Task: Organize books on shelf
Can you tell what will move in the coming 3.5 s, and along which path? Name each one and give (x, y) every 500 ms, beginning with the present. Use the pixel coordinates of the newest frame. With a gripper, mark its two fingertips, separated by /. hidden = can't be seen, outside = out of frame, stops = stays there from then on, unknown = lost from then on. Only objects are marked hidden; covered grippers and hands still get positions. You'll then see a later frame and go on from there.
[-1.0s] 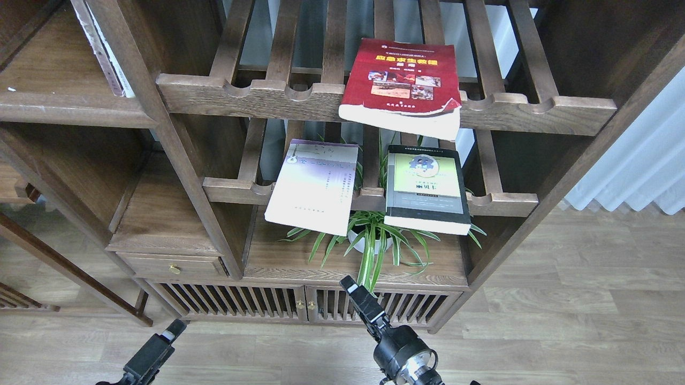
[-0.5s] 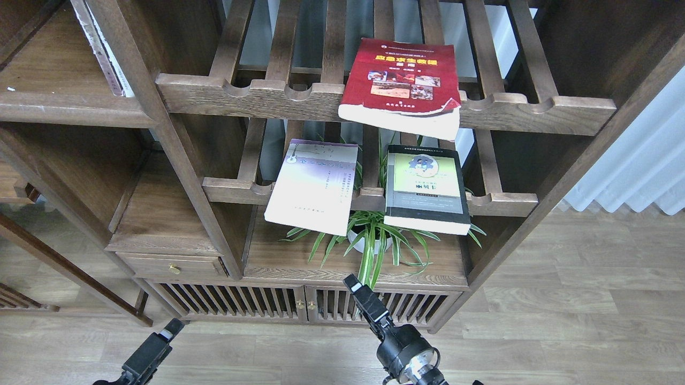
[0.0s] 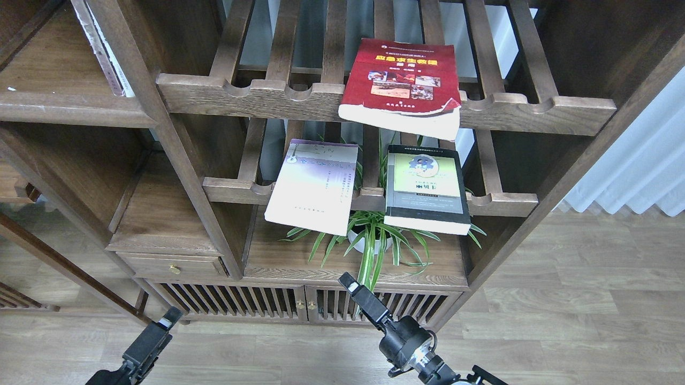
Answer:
green and black book: (427, 189) (427, 189) (427, 189) (427, 189) (421, 206) (414, 223) (408, 240) (401, 257)
robot's left gripper: (162, 305)/(202, 335) (161, 301)/(202, 330) (143, 294)/(184, 324) (131, 292)/(173, 320) (123, 286)/(164, 313) (113, 282)/(155, 309) (108, 282)/(150, 310) (125, 294)/(165, 322)
robot's right gripper: (366, 267)/(334, 300) (365, 295)/(334, 329) (390, 249)/(350, 273) (424, 222)/(382, 238) (443, 208)/(413, 214) (431, 202)/(428, 203) (428, 237)/(426, 237) (415, 281)/(413, 282)

